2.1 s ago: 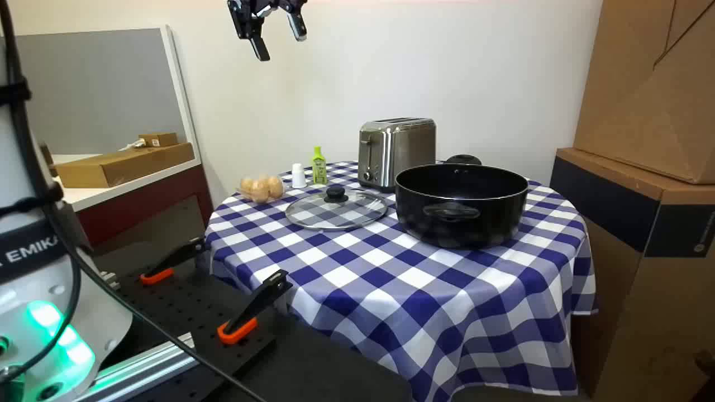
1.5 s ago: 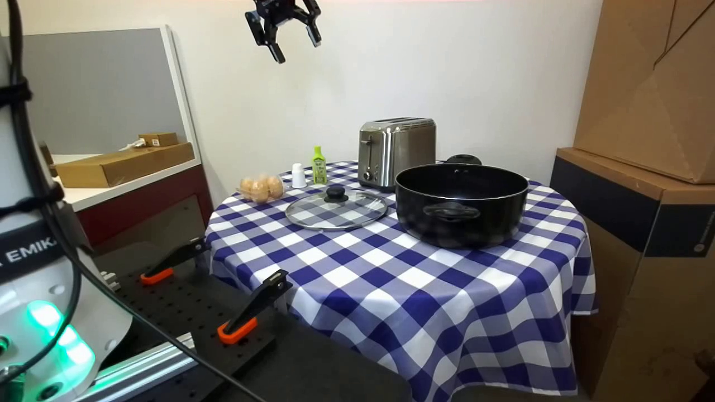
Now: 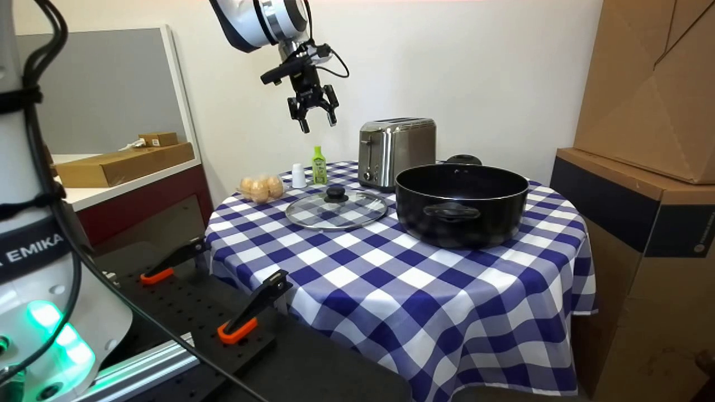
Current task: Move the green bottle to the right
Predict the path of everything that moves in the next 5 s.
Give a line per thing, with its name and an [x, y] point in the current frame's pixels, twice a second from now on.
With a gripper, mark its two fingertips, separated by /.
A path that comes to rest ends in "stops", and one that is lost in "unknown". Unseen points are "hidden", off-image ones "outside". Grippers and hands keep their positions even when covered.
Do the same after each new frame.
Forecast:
green bottle: [318, 168] [318, 168] [318, 168] [318, 168] [318, 168] [318, 168] [318, 168] [320, 167] [322, 160] [329, 142] [339, 127]
gripper: [333, 126]/[309, 133] [340, 131]/[315, 137] [343, 145]/[317, 151] [338, 150]/[312, 156] [337, 156]/[311, 162] [332, 154]/[306, 160] [334, 157]/[309, 163] [332, 161]/[314, 165] [328, 160]/[316, 163] [338, 134]/[325, 137] [349, 123]/[334, 127]

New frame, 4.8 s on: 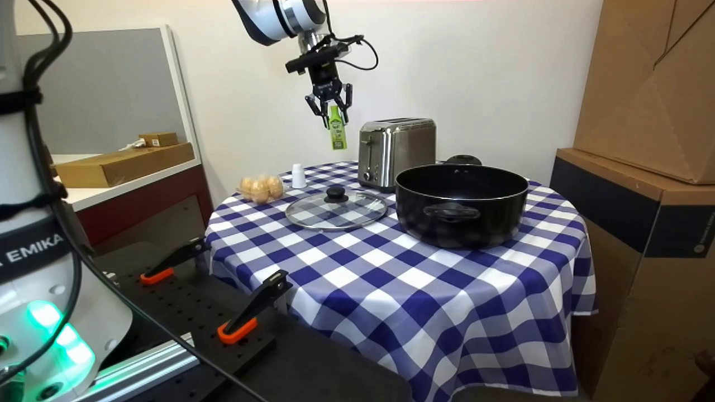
green bottle: [337, 128] [340, 131] [343, 160] [363, 189] [377, 191] [376, 219] [376, 239] [383, 243] stops
gripper: [346, 125]/[332, 129] [349, 124]/[335, 128] [349, 159]/[336, 159] [377, 191]/[366, 187] [386, 190]/[376, 186] [385, 216]/[375, 212] [383, 242]/[374, 237] [391, 240]/[382, 237] [394, 238]/[384, 235] [400, 232]/[382, 228] [414, 212]/[394, 209]

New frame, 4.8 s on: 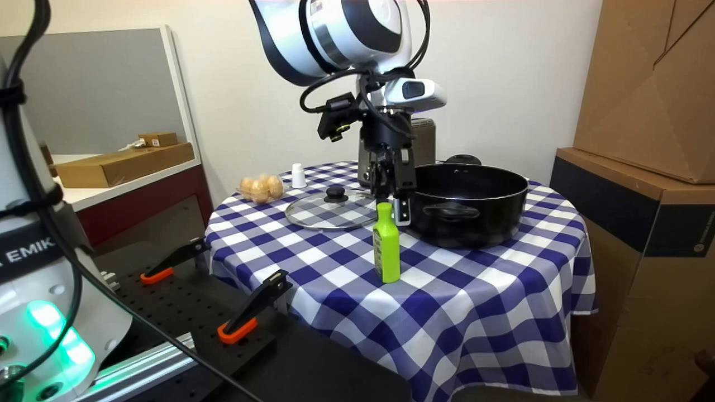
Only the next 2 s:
gripper: [405, 226]/[386, 222] [436, 171]/[408, 174] [397, 80]/[368, 86] [331, 52]/[306, 43] [300, 42]/[269, 34]

